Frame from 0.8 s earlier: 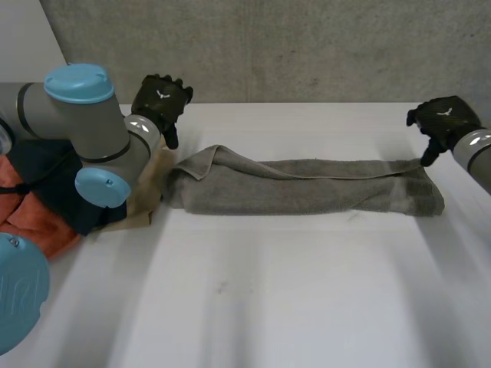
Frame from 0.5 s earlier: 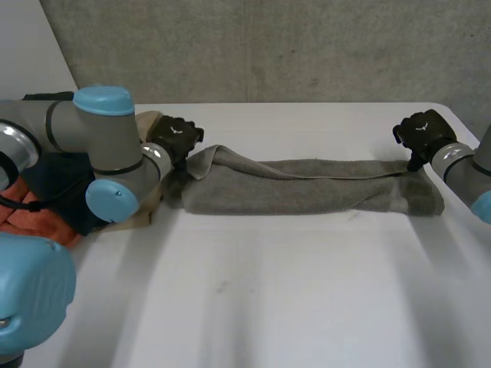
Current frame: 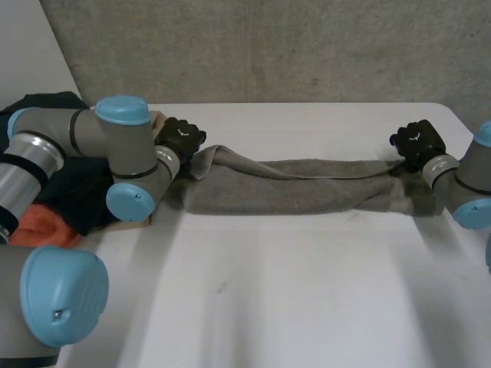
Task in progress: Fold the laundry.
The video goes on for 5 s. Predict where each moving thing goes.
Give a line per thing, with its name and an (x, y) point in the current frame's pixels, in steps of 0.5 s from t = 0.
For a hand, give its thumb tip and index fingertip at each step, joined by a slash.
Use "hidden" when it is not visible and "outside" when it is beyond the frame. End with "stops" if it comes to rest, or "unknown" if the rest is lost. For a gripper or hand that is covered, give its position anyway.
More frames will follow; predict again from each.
grey towel: (302, 186) (353, 123) (326, 113) (319, 129) (263, 48) (250, 91) (250, 170) (250, 186) (278, 140) (300, 76) (318, 11)
left robot hand: (186, 167)/(201, 143) (144, 25)/(157, 21) (218, 133)/(226, 87) (239, 149)/(243, 127) outside outside (170, 186)/(185, 159) (170, 188)/(182, 169) (122, 107)/(127, 89) outside outside
right robot hand: (408, 168)/(400, 153) outside outside outside outside outside (402, 157)/(394, 139) (403, 160)/(395, 142) outside outside outside

